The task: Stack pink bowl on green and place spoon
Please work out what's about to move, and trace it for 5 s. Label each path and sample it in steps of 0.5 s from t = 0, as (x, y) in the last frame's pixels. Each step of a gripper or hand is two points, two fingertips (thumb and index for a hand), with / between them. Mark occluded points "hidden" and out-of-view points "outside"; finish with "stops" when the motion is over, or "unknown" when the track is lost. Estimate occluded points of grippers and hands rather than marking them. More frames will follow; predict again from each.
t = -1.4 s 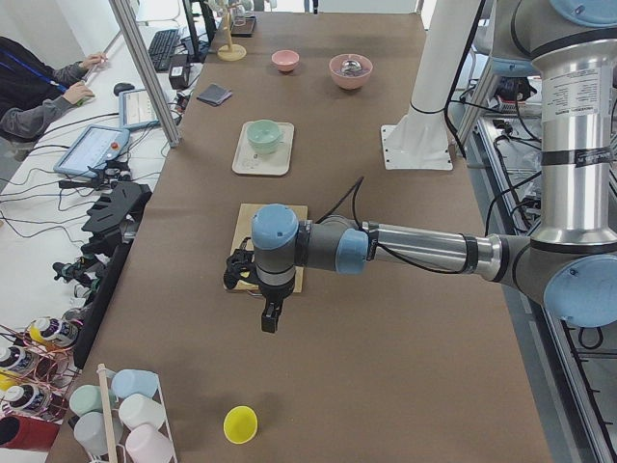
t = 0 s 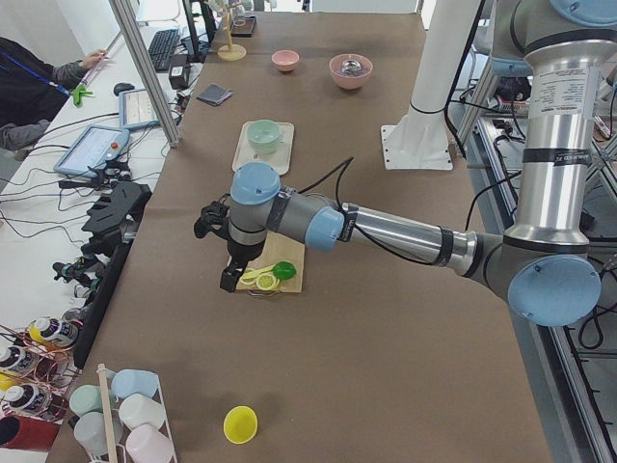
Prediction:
small pink bowl: (285, 61) (285, 61) (285, 61) (286, 61) (286, 61) (287, 62) (281, 70) (271, 83) (261, 96) (257, 108) (259, 119)
robot's left gripper: (232, 289)/(250, 261) (214, 278)/(235, 251) stops
robot's right gripper: (306, 11)/(301, 3) (301, 18)/(297, 11) (301, 37)/(298, 30) (290, 46)/(289, 40) (289, 52)/(289, 47) (290, 55)/(290, 53) (287, 54)/(287, 54) (272, 61)/(271, 61) (262, 84)/(262, 83) (258, 100)/(258, 99) (263, 115)/(263, 115)

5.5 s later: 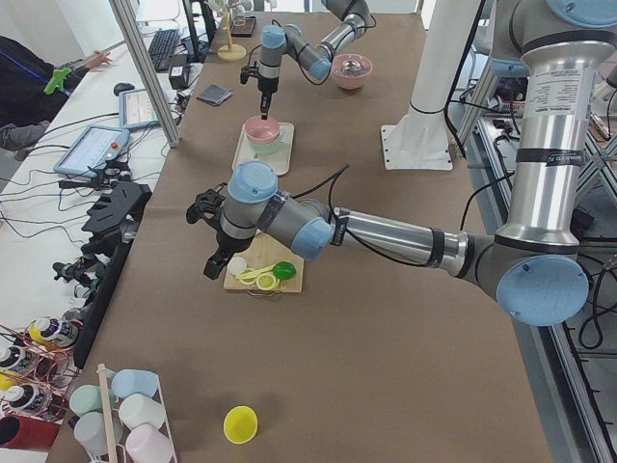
robot's left gripper: (214, 275)/(236, 249) (215, 274)/(236, 249) (216, 273)/(237, 248) (217, 273)/(238, 248) (227, 265)/(239, 238) (240, 254)/(245, 226) (251, 234)/(248, 211) (266, 230)/(259, 210) (270, 234)/(263, 216) (269, 232)/(265, 223) (269, 231)/(266, 225)
robot's right gripper: (265, 120)/(265, 119) (265, 120)/(265, 120) (266, 121)/(266, 121) (262, 121)/(264, 114) (258, 100)/(260, 88) (252, 72)/(253, 62) (260, 42)/(260, 32) (280, 23)/(278, 14) (291, 15)/(289, 6) stops

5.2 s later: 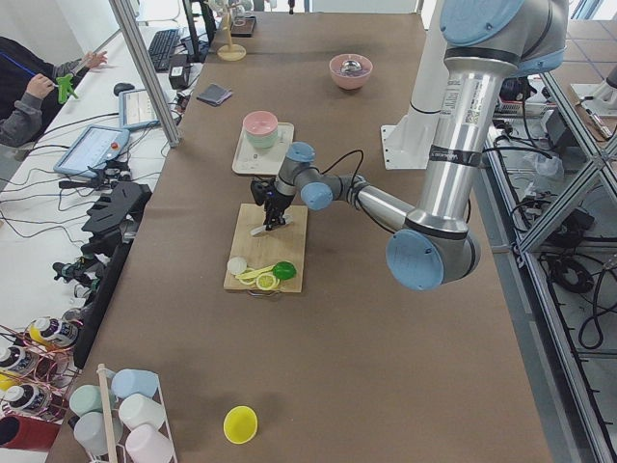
white spoon: (272, 225) (270, 209) (264, 179) (256, 139) (255, 123) (258, 123) (256, 128) stops
hand on the left: (49, 78)/(54, 85) (66, 80)/(71, 86) (75, 84)/(80, 89) (79, 88)/(84, 92) stops
hand on the right: (93, 53)/(107, 52) (93, 54)/(106, 52) (94, 56)/(107, 53) (96, 58)/(109, 54) (98, 60)/(111, 59) (99, 62)/(112, 66) stops
robot's left gripper: (268, 230)/(266, 225) (265, 219)/(264, 216) (257, 180)/(256, 177) (251, 135)/(249, 132) (253, 127)/(252, 124) (256, 126)/(255, 124) (257, 127)/(255, 122) (262, 126)/(258, 111) (257, 153)/(261, 138) (244, 204)/(257, 188) (242, 275)/(261, 253)
robot's right gripper: (294, 15)/(292, 6) (295, 15)/(293, 6) (303, 17)/(302, 8) (308, 19)/(307, 10) stops

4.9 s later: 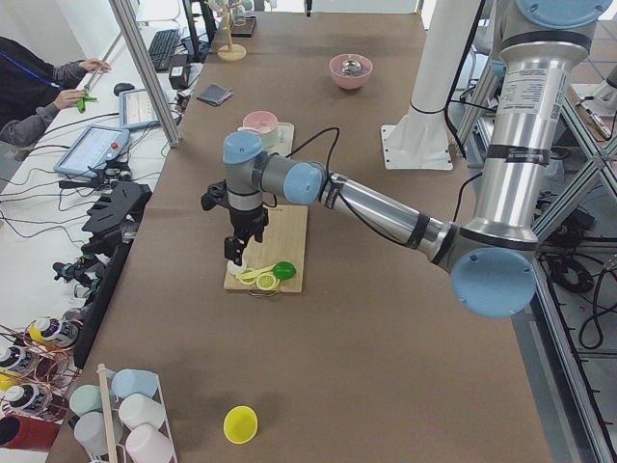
robot's left gripper: (239, 265)/(259, 244) (272, 338)/(289, 308) (282, 359)/(290, 324) (288, 345)/(289, 310) (292, 327)/(293, 291) (294, 320)/(296, 285) stops

